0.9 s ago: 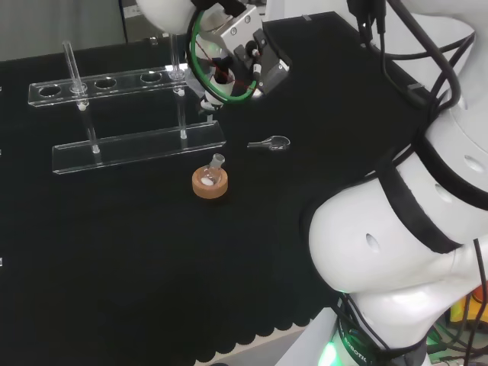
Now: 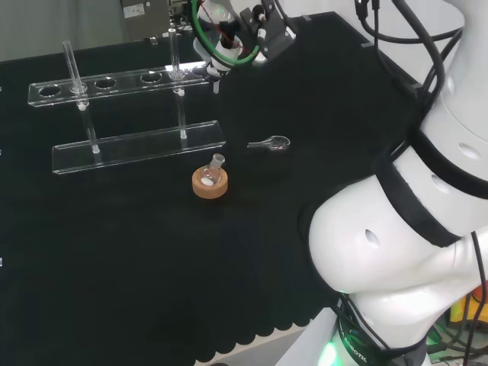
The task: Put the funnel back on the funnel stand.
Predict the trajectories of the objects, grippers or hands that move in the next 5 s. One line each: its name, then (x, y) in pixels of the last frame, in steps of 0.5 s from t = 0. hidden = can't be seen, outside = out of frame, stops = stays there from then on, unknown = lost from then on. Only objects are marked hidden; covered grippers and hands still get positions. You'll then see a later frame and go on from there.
translucent plastic funnel: (213, 58) (215, 40) (217, 31) (209, 23) (204, 26) (201, 31) (202, 37) (202, 43) (201, 50) (201, 58) (201, 66)
robot's hand: (211, 60) (212, 40) (220, 39) (205, 22) (201, 29) (199, 36) (200, 42) (200, 47) (197, 52) (199, 53) (199, 45)

